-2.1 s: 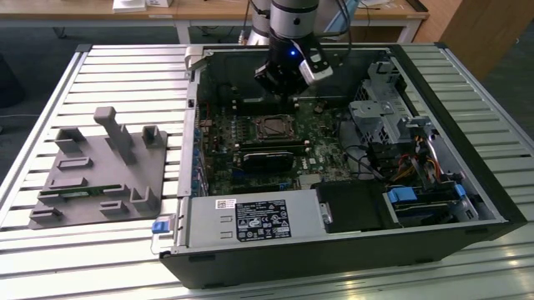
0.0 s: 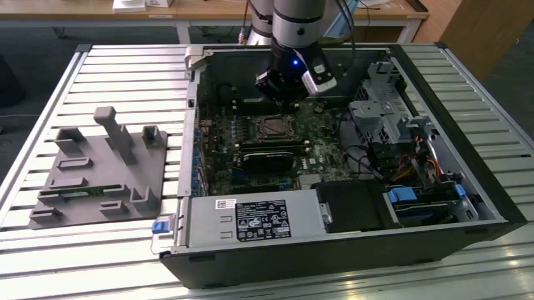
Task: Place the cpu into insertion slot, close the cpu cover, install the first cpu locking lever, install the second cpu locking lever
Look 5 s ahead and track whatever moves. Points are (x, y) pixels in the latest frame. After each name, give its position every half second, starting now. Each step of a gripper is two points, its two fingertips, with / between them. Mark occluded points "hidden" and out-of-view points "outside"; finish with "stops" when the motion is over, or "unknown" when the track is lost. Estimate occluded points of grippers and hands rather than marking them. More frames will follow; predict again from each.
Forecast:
gripper: (283, 117)/(283, 117) (284, 121)/(284, 121) (285, 124)/(284, 124) (285, 126)/(284, 126) (285, 131)/(285, 131) (283, 133)/(283, 133) (280, 132)/(280, 132) (280, 134)/(280, 134) (274, 136)/(274, 136) stops

